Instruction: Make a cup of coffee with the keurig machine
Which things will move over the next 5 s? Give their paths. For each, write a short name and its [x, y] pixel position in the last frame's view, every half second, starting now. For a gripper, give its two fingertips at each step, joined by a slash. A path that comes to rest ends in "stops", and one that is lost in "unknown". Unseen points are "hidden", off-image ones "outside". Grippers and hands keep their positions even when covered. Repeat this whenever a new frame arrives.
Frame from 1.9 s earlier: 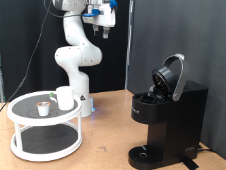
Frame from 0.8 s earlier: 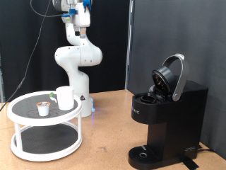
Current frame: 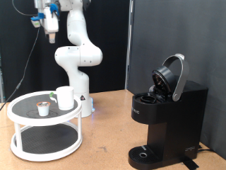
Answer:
gripper: [48, 39]/[51, 42] [44, 40]/[48, 43] [42, 56]/[47, 59] [41, 66]/[46, 69] [39, 78]/[44, 82] [38, 91]/[44, 96] [42, 97]/[48, 102] [41, 98]/[47, 104] [39, 102]/[45, 108] [39, 105]/[45, 112] [41, 107]/[44, 110]

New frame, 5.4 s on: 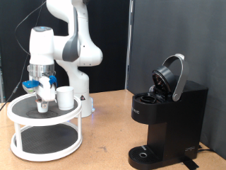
white coffee pod with orange rim: [42, 106] [40, 93] [51, 85] [68, 78] [85, 70] [100, 64] [114, 61] [129, 59] [133, 61] [140, 71] [145, 81]
gripper: [40, 104]/[43, 107] [38, 90]/[40, 92] [46, 87]/[48, 88] [68, 78]/[71, 79] [83, 71]/[85, 71] [99, 66]/[101, 66] [111, 62]/[114, 62] [127, 60]/[131, 61] [130, 61]/[134, 61] [136, 71]/[141, 73] [142, 81]/[146, 83]

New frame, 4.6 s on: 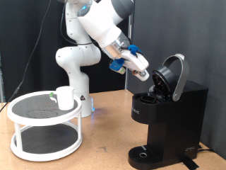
white coffee pod with orange rim: [141, 74] [146, 83] [148, 90] [146, 91] [145, 92] [146, 95] [147, 96] stops
gripper: [138, 74]/[142, 75] [142, 82]/[147, 84] [144, 89]/[149, 92] [144, 90]/[148, 93] [141, 92]/[145, 95] [141, 94]/[145, 96] [140, 93]/[147, 98] [140, 86]/[150, 91] [137, 78]/[147, 82] [137, 85]/[147, 90] [138, 86]/[147, 91]

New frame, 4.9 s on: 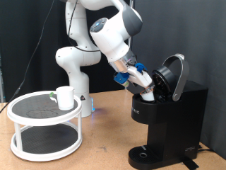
gripper: [137, 86]/[147, 91] [139, 88]/[148, 93] [138, 84]/[147, 88] [137, 76]/[145, 78] [136, 56]/[141, 55] [138, 48]/[142, 46] [154, 35]/[158, 34] [165, 34]/[174, 32] [172, 33]/[182, 31] [183, 30]/[196, 31] [190, 33]/[204, 34]

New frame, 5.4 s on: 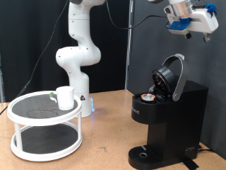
black Keurig lid with silver handle: [170, 78] [170, 78] [170, 78] [170, 77] [167, 77] [162, 80] [159, 82] [166, 80] [170, 78] stops
gripper: [190, 38]/[205, 41] [189, 45]/[198, 47] [186, 53]/[187, 53] [181, 54]/[181, 54] [175, 53]/[175, 53] [160, 57]/[160, 57] [148, 62]/[148, 62] [137, 70]/[137, 70] [142, 67]/[142, 67] [163, 49]/[163, 49] [179, 42]/[179, 42]

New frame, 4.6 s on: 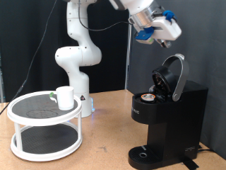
black Keurig lid with silver handle: [170, 78] [170, 78] [170, 78] [170, 78] [169, 77] [166, 78] [160, 82] [156, 89] [155, 92] stops
gripper: [167, 47]/[167, 47] [182, 42]/[182, 42] [192, 47]/[192, 47] [189, 51]/[189, 51] [181, 58]/[181, 58] [173, 55]/[173, 55] [155, 60]/[155, 60] [142, 74]/[142, 74] [134, 84]/[134, 84] [133, 88]/[133, 88] [131, 95]/[131, 95]

